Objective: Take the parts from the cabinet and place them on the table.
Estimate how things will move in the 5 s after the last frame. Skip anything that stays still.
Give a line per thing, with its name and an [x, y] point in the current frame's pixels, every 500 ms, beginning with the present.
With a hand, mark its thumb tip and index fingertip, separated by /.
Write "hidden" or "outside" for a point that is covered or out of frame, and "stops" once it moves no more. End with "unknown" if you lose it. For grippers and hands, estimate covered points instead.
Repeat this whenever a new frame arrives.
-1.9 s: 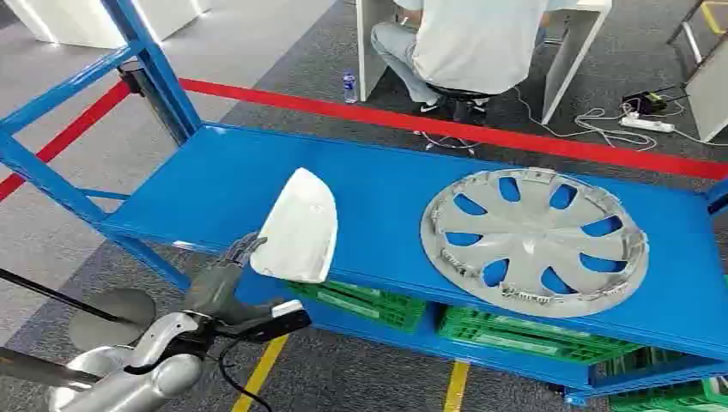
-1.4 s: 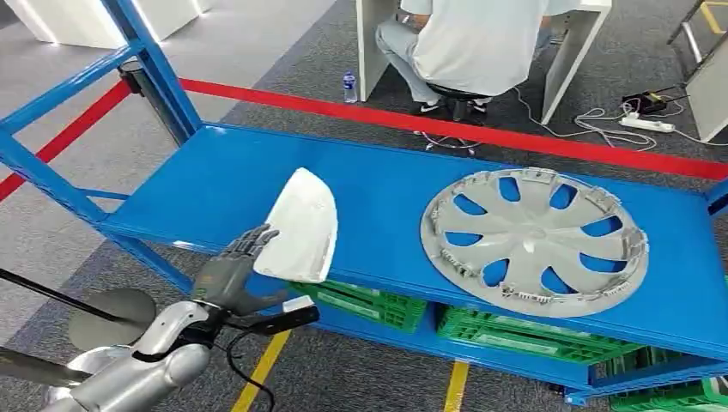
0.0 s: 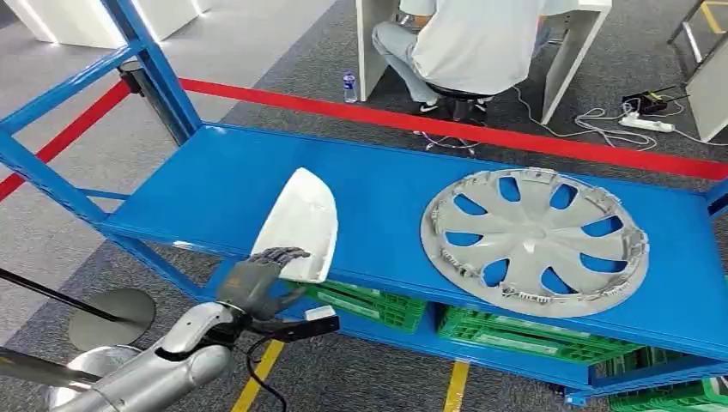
white plastic mirror cover: [298, 230] [289, 225] [258, 188] [235, 163] [225, 155] [215, 153] [206, 157] [195, 162] [175, 167] [155, 176] [135, 185]
left robot hand: [305, 289]/[311, 254] [304, 274]/[309, 263] [288, 242]/[293, 232] [276, 222]/[281, 213] [271, 220]/[276, 212] [262, 220]/[268, 214] [255, 225]/[261, 218] [245, 228]/[250, 221] [227, 233]/[232, 226] [208, 241]/[213, 234] [189, 249]/[195, 242]

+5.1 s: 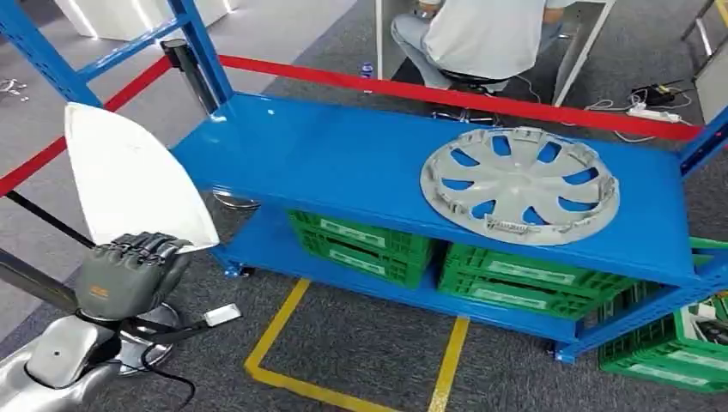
white plastic mirror cover: [131, 187] [99, 195] [91, 205] [82, 205] [74, 206] [70, 206] [74, 205] [84, 207] [100, 207] [104, 206] [108, 206]
left robot hand: [185, 250]/[191, 244] [158, 257]/[163, 249] [152, 266]/[157, 259] [144, 269]/[149, 261] [136, 271]/[140, 262] [132, 271]/[137, 262] [136, 270]/[141, 261] [143, 272]/[147, 263] [154, 273]/[159, 264] [157, 273]/[162, 264] [159, 273]/[165, 264]

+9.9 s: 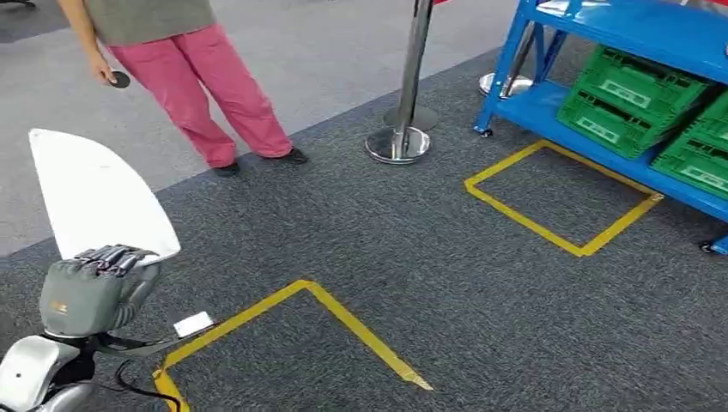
white plastic mirror cover: [98, 199] [104, 205] [104, 211] [98, 212] [98, 213] [106, 220] [122, 226] [121, 226] [115, 226] [112, 226] [108, 228]

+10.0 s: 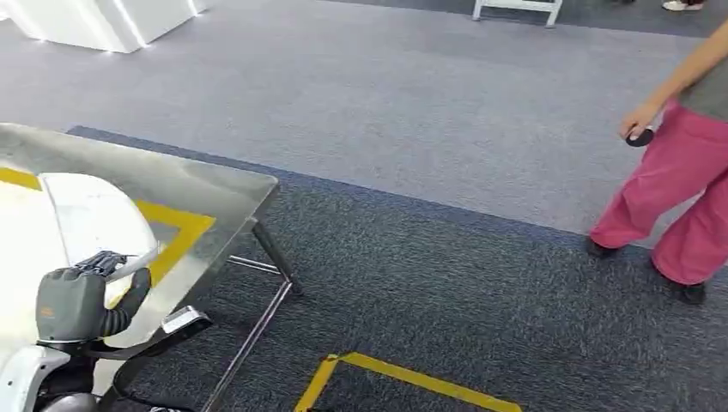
white plastic mirror cover: [99, 228] [101, 225] [100, 225] [102, 225] [90, 230] [83, 232] [83, 229] [95, 226] [173, 230] [233, 245] [248, 257]
left robot hand: [143, 270]/[135, 255] [146, 266]/[138, 253] [143, 267]/[135, 254] [146, 266]/[138, 253] [136, 271]/[128, 258] [130, 274]/[122, 260] [130, 272]/[123, 258] [140, 273]/[136, 260] [199, 285]/[204, 274] [249, 296]/[254, 286] [269, 307]/[275, 296]

